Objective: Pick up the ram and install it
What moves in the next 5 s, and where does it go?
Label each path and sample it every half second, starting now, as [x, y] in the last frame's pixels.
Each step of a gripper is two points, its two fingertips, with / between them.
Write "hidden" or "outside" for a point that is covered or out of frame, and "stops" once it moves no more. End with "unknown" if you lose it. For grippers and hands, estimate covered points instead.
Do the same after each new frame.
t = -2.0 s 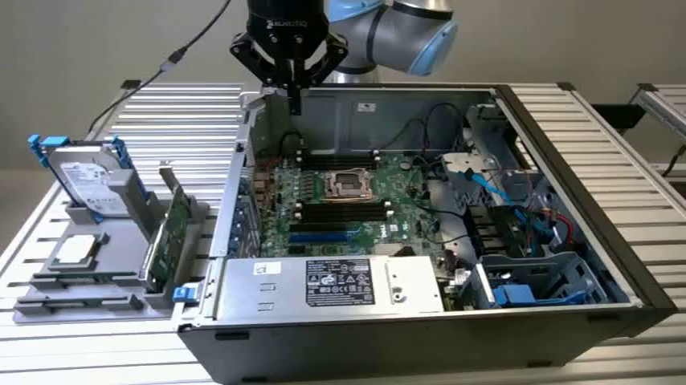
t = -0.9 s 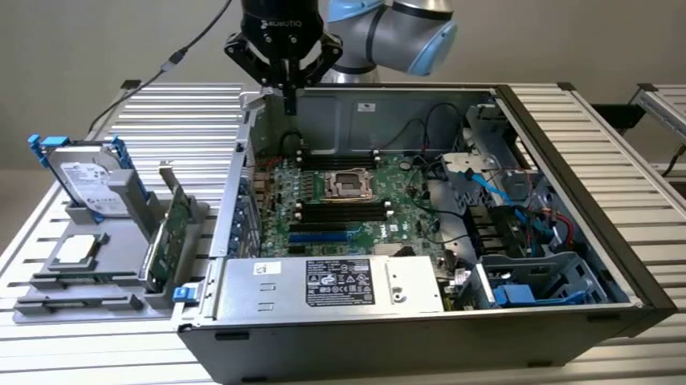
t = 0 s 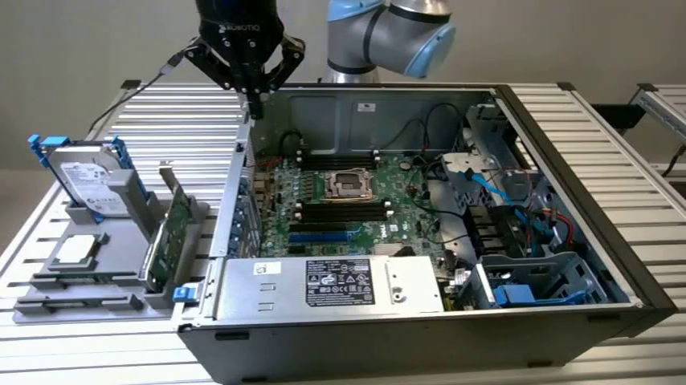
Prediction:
gripper: [259, 115]/[258, 115] [240, 118]/[239, 118] [221, 121]/[221, 121] [201, 126]/[201, 126] [181, 132]/[181, 132] [161, 139]/[160, 139] [140, 146]/[140, 146] [119, 154]/[119, 154] [102, 162]/[101, 162] [90, 173]/[89, 173] [78, 183]/[78, 183]

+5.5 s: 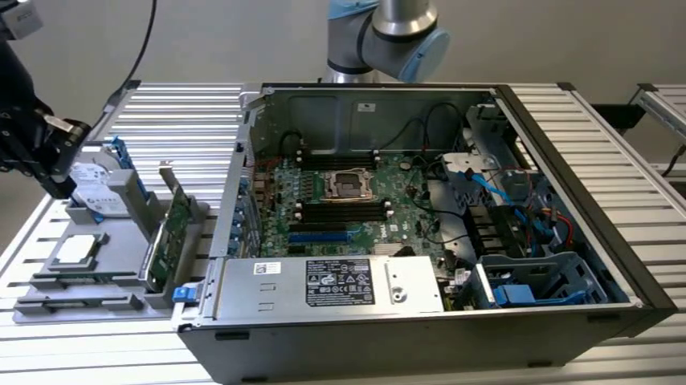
gripper: [66, 194]/[66, 194] [54, 204]/[54, 204] [47, 209]/[47, 209] [47, 209]/[47, 209] [47, 209]/[46, 209] [47, 209]/[46, 209] [48, 210]/[48, 210] [50, 213]/[49, 213] [50, 215]/[50, 215] stops

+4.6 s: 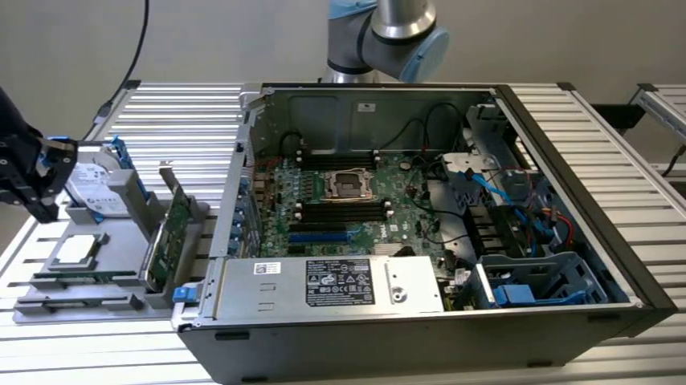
gripper: [51, 218]/[50, 218] [51, 220]/[50, 220] [51, 222]/[51, 222] [52, 224]/[51, 224] [52, 226]/[52, 226] [53, 228]/[52, 229] [53, 231]/[53, 231] [54, 233]/[53, 233] [55, 235]/[54, 235] stops

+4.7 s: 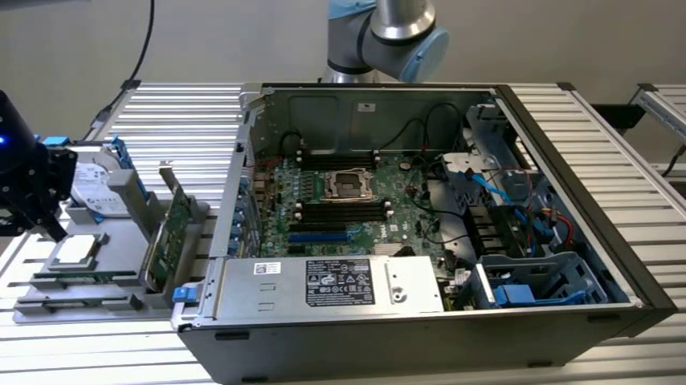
gripper: [56, 238]/[56, 239] [57, 240]/[57, 241] [58, 242]/[58, 243] [59, 244]/[59, 245] [60, 246]/[59, 246] [59, 246]/[59, 246] [59, 244]/[55, 250] [58, 245]/[49, 259] [55, 259]/[47, 274] [57, 267]/[49, 283] [60, 272]/[54, 287]

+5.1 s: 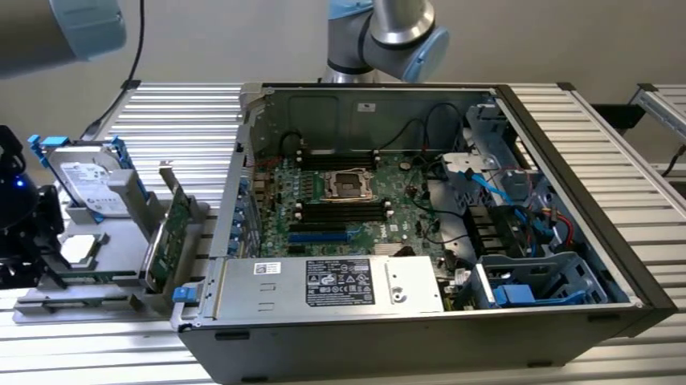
gripper: [61, 273]/[54, 288] [65, 277]/[59, 292] [69, 281]/[63, 295] [73, 284]/[67, 299] [76, 288]/[71, 302] [80, 291]/[75, 305] [82, 294]/[77, 309] [84, 298]/[80, 312] stops

